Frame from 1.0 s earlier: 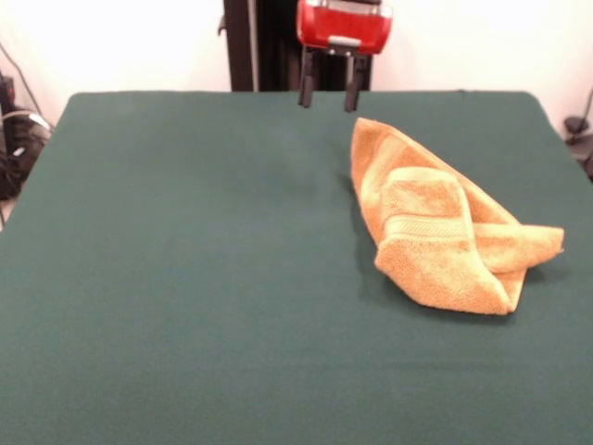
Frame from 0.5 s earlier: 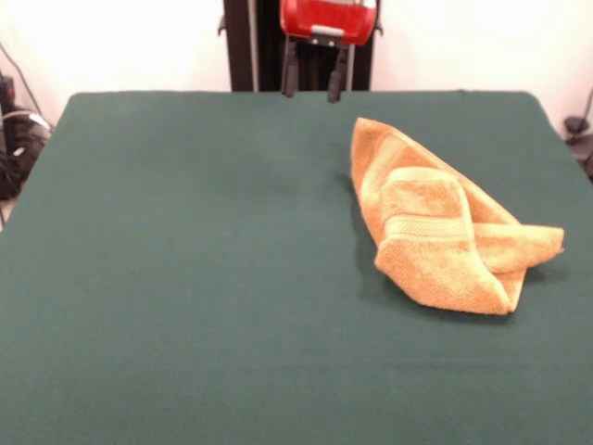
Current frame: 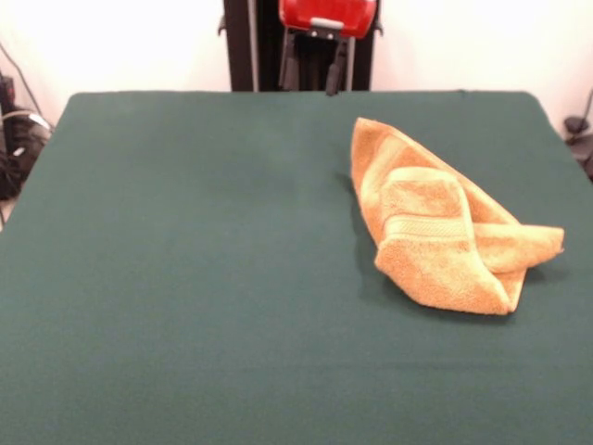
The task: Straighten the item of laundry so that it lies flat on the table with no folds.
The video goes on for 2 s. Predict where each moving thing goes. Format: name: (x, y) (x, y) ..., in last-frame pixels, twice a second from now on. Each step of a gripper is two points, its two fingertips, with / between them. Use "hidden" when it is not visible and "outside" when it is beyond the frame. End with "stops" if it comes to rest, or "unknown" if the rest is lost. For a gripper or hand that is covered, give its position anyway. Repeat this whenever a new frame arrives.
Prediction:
red gripper with black fingers: (285, 88)/(331, 94) (316, 91)/(361, 96) (347, 103)/(390, 109) (352, 109)/(395, 117) (345, 124)/(388, 134)

